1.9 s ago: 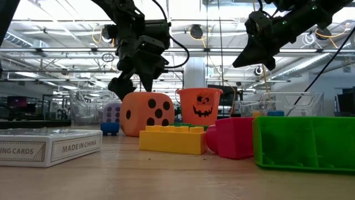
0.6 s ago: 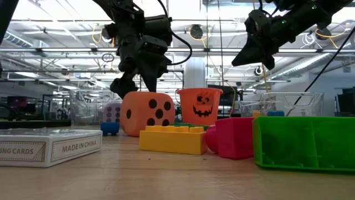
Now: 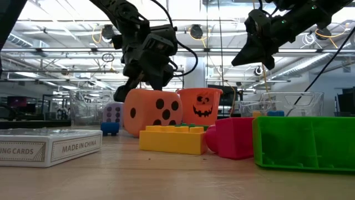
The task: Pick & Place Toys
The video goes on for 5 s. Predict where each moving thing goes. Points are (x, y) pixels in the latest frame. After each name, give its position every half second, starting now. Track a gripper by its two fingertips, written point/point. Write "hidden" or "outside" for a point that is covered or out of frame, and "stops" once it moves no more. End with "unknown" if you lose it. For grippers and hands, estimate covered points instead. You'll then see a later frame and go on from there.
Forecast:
large orange die: (153, 113) (155, 109) (162, 93) (189, 50) (199, 39) (179, 61) (142, 66) (114, 60) (104, 60) (105, 73) (106, 86)
robot's left gripper: (138, 118)/(155, 96) (144, 114)/(158, 94) (149, 100)/(162, 74) (179, 59)/(186, 29) (191, 44)/(197, 20) (173, 64)/(184, 49) (134, 67)/(148, 58) (100, 56)/(118, 52) (95, 53)/(113, 50) (94, 69)/(112, 66) (100, 82)/(120, 78)

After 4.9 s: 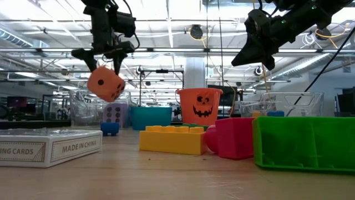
large orange die: (106, 84) (107, 92) (108, 101) (109, 108) (112, 109) (112, 112) (111, 113) stops
robot's left gripper: (96, 79)/(115, 76) (103, 90)/(122, 86) (102, 100)/(121, 95) (101, 105)/(120, 100) (104, 106)/(124, 99) (104, 106)/(127, 98) (103, 106)/(127, 98) (98, 98)/(122, 92) (114, 72)/(133, 60) (152, 36)/(160, 4) outside

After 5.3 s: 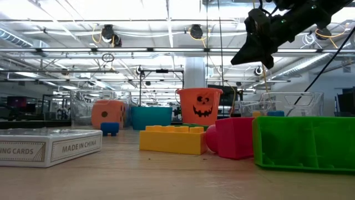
robot's left gripper: outside outside outside (111, 10)/outside (61, 51)/(45, 19) (53, 55)/(39, 19) (60, 55)/(53, 22) (60, 53)/(53, 17) (58, 53)/(51, 16) (59, 53)/(51, 18) (62, 53)/(55, 19)
robot's right gripper: (232, 64)/(232, 64) (222, 44)/(222, 44) (217, 10)/(217, 10) outside outside (177, 25)/(178, 26) (164, 64)/(179, 82) (164, 99)/(182, 116) (202, 128)/(217, 132) (207, 96)/(221, 99) (226, 113)/(244, 115)

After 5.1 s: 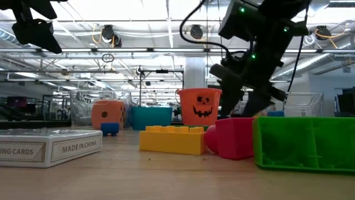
dark green toy brick: hidden hidden hidden hidden hidden (233, 119) (245, 90) (262, 64) (280, 76) (291, 102) (294, 108)
robot's left gripper: (62, 53)/(55, 19) (66, 55)/(64, 23) (72, 57)/(74, 27) (74, 57)/(76, 27) (74, 57)/(76, 27) (76, 57)/(79, 28) (84, 58)/(89, 33) (88, 61)/(93, 36) (90, 58)/(95, 31) stops
robot's right gripper: (225, 117)/(242, 120) (239, 130)/(257, 131) (244, 134)/(255, 131) (236, 131)/(246, 130) (238, 132)/(244, 131) (239, 130)/(244, 130) (236, 88)/(241, 90) (262, 60)/(267, 61) (279, 76)/(284, 76) (291, 101)/(296, 101) (294, 107)/(301, 107)

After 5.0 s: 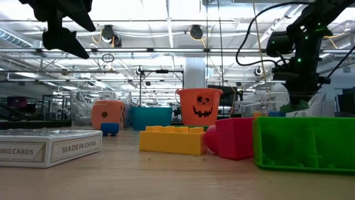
dark green toy brick: (294, 108) (297, 118) hidden hidden hidden hidden hidden hidden hidden hidden hidden
robot's left gripper: (90, 58)/(96, 31) (91, 59)/(98, 32) (90, 59)/(98, 32) (89, 59)/(97, 32) (90, 59)/(97, 32) (90, 59)/(97, 32) (100, 51)/(107, 20) (112, 36)/(112, 1) (113, 38)/(113, 4) (110, 42)/(110, 11) (109, 42)/(108, 10)
robot's right gripper: (294, 107)/(301, 107) (295, 115)/(302, 115) (292, 117)/(300, 116) (289, 116)/(298, 116) (270, 94)/(279, 96) (230, 58)/(237, 67) (210, 25)/(212, 40) outside/(211, 21) (232, 12)/(232, 35) (239, 76)/(243, 88) (247, 112)/(250, 116)

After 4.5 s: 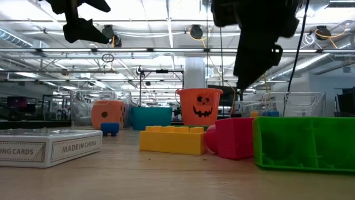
robot's right gripper: (239, 76)/(243, 88) (247, 112)/(250, 116) (258, 127)/(260, 128) (235, 114)/(238, 120) (241, 119)/(243, 123) (239, 119)/(241, 123) (237, 116)/(238, 122) (244, 125)/(244, 130) (262, 138)/(264, 138) (257, 118)/(261, 116) (240, 99)/(250, 100)

